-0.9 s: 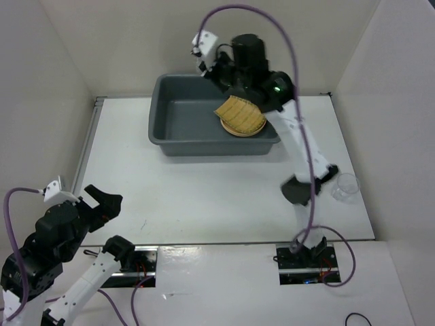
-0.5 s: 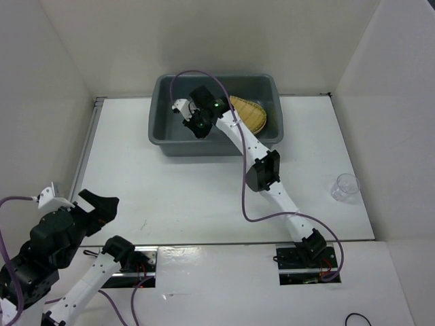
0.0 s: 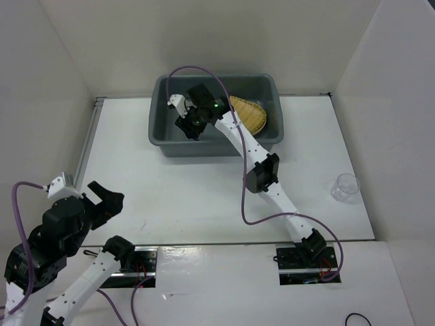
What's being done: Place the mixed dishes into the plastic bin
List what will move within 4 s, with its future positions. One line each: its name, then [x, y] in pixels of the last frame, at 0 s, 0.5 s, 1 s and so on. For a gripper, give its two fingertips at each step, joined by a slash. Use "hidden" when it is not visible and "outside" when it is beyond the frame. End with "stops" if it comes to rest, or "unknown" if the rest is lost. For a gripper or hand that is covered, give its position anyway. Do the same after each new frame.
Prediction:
clear plastic cup: [345, 187] [345, 187] hidden hidden hidden hidden hidden [203, 120] [203, 120]
robot's right gripper: [187, 138]/[192, 129] [295, 89]/[316, 79] [317, 178]/[340, 173] [331, 189]/[349, 186] [332, 132]/[334, 131] [224, 74]/[226, 73] [192, 121]/[193, 119] [195, 119]/[197, 115] [192, 116]/[204, 101]

